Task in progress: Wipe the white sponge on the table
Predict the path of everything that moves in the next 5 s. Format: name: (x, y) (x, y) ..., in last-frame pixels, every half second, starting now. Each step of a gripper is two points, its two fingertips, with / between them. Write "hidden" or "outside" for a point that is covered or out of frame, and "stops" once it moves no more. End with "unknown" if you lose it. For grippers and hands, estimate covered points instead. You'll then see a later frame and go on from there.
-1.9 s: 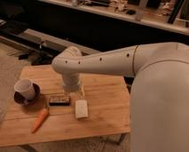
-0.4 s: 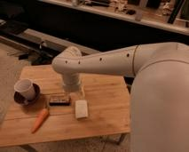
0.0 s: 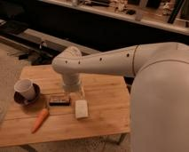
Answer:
white sponge: (82, 109) (82, 109) (82, 109) (82, 109) (82, 109) (81, 109) (82, 109) (84, 108) (89, 104) (92, 97) (85, 99)
robot's right gripper: (66, 100)/(84, 98) (66, 100)/(84, 98) (70, 101)/(88, 99) (71, 103)/(88, 102) (75, 104)/(91, 103) (75, 105)/(91, 104) (78, 106)/(87, 105) (84, 104)/(85, 104) (91, 100)/(92, 100) (93, 94)/(94, 94) (82, 94)/(83, 94)

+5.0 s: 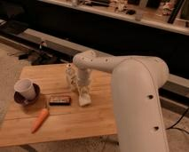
white sponge: (85, 99) (87, 106) (93, 108) (99, 100) (97, 93) (87, 92) (81, 101) (90, 111) (100, 106) (101, 96) (91, 91)
robot's right gripper: (82, 94)/(83, 94) (84, 100)/(86, 100) (94, 104)/(95, 103) (101, 96)/(102, 96) (93, 89)/(94, 89) (82, 90)/(83, 90) (79, 97)/(80, 97) (89, 106)/(90, 105) (100, 102)/(101, 102) (101, 92)/(102, 92) (90, 87)/(91, 87)

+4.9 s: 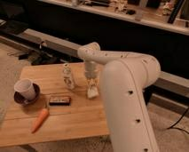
white sponge: (92, 91) (85, 90) (81, 96) (83, 104) (90, 107) (100, 101) (95, 93) (90, 89) (86, 91) (86, 95) (86, 96)
robot's right gripper: (92, 87)/(93, 87) (84, 86)/(85, 86) (80, 92)/(81, 92) (83, 100)/(85, 100) (94, 103)/(95, 103) (101, 97)/(102, 97) (98, 89)/(99, 89) (89, 86)/(90, 86) (84, 91)/(85, 91) (87, 95)/(88, 95) (84, 91)/(89, 92)

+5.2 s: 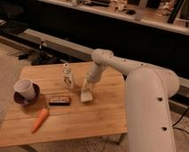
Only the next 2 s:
robot's right gripper: (84, 91)/(90, 92) (84, 91)/(90, 92) (84, 91)/(90, 92) (84, 91)/(89, 92) (80, 90)/(94, 92)

